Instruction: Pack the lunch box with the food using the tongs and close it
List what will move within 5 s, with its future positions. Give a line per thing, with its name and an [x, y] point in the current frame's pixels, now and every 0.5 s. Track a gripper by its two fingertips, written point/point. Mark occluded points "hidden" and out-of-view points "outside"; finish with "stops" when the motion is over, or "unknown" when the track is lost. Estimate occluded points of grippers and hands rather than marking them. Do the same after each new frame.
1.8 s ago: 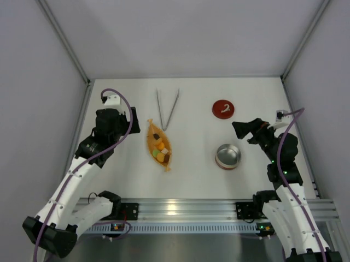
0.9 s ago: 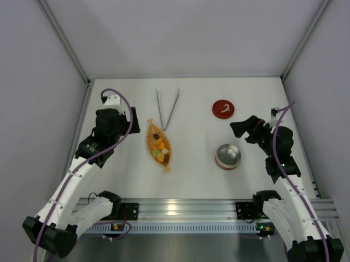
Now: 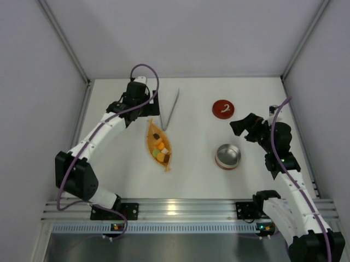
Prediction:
metal tongs: [167, 108] [167, 108] [167, 108] [167, 108] [167, 108] [167, 108] [167, 108] [168, 106] [170, 101] [171, 96] [168, 98]
robot's left gripper: [138, 111]/[157, 110] [154, 103]/[171, 104] [156, 109]/[172, 111] [157, 115]/[173, 117] [160, 116]/[175, 117] [158, 115]/[173, 116] [160, 114]/[172, 115] [161, 114]/[171, 115] [165, 105]/[176, 106] [166, 107]/[174, 108] [163, 105]/[170, 106]

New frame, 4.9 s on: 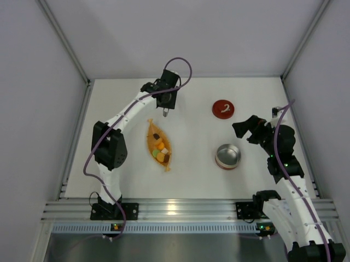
metal tongs: [170, 96] [161, 113] [154, 132] [150, 145] [149, 150] [150, 152] [150, 155] [150, 156] [149, 155] [147, 154] [146, 153]
robot's left gripper: [163, 105]/[170, 106] [157, 115]/[165, 116] [149, 133]/[157, 135] [144, 149]/[152, 151] [143, 153]/[152, 155] [143, 154]/[152, 157] [144, 156]/[153, 159] [145, 158]/[153, 160] [144, 157]/[150, 159] [143, 156]/[148, 158] [143, 154]/[148, 156]

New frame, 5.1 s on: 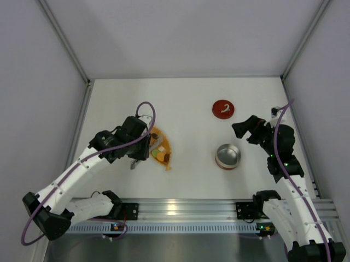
metal tongs: [146, 153] [147, 152] [155, 149] [174, 147] [195, 148] [207, 153] [209, 155] [206, 152] [173, 145] [157, 143] [150, 141]
bright orange food piece: [157, 142] [160, 142] [171, 141] [192, 141] [213, 144] [225, 151] [225, 157] stops
robot's left gripper: [143, 154]/[148, 155] [143, 154]/[148, 155] [147, 149]/[152, 150] [171, 149]/[175, 151] [195, 150]/[199, 153] [203, 154]/[207, 157] [204, 156]/[210, 161] [203, 155]/[209, 159] [167, 145]/[176, 148] [142, 147]/[150, 148] [142, 147]/[150, 148]
robot's right gripper: [233, 124]/[249, 128] [233, 124]/[249, 128] [233, 124]/[249, 128] [234, 124]/[250, 128] [239, 124]/[256, 128] stops

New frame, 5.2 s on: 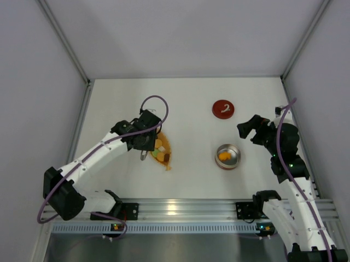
metal tongs: [150, 140] [150, 140] [150, 141] [150, 141] [151, 136] [163, 138] [198, 150] [211, 156] [213, 158] [197, 155] [163, 153]
robot's left gripper: [143, 147]/[151, 147] [144, 147]/[152, 148] [144, 148]/[152, 149] [146, 148]/[151, 149] [146, 142]/[151, 142] [155, 139]/[161, 140] [197, 152]/[202, 155] [205, 159]/[210, 162] [204, 159]/[212, 165] [190, 150]/[200, 155] [153, 153]/[163, 156]

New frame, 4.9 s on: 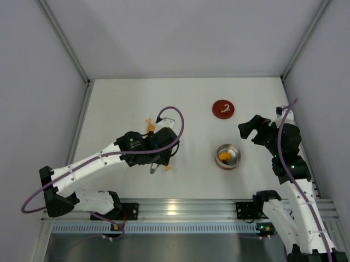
metal tongs: [165, 154] [155, 150] [154, 149] [154, 150] [154, 152] [154, 152] [154, 149] [154, 145] [154, 145] [154, 142] [154, 140]
robot's left gripper: [155, 153]/[166, 157] [145, 154]/[155, 156] [145, 153]/[155, 154] [145, 154]/[155, 156] [146, 155]/[155, 157] [146, 155]/[155, 157] [147, 154]/[155, 156] [148, 148]/[155, 150] [147, 149]/[154, 151] [147, 147]/[154, 148] [148, 144]/[155, 146]

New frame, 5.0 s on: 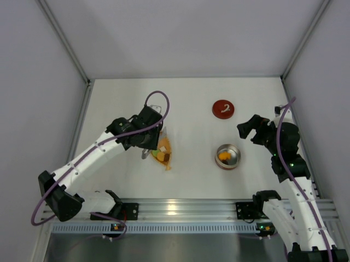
metal tongs: [154, 140] [177, 143] [201, 146] [216, 150] [218, 152] [219, 154] [206, 154] [180, 154] [160, 158] [156, 164] [153, 168]
round golden cracker: [161, 133] [186, 136] [212, 139] [227, 145] [229, 149] [229, 152] [229, 154] stops
robot's left gripper: [148, 144]/[155, 146] [152, 145]/[159, 147] [191, 142]/[198, 146] [209, 152]/[215, 156] [213, 152]/[219, 156] [212, 154]/[221, 160] [211, 153]/[220, 159] [179, 150]/[189, 155] [151, 159]/[161, 162] [143, 166]/[154, 170] [144, 169]/[154, 173]

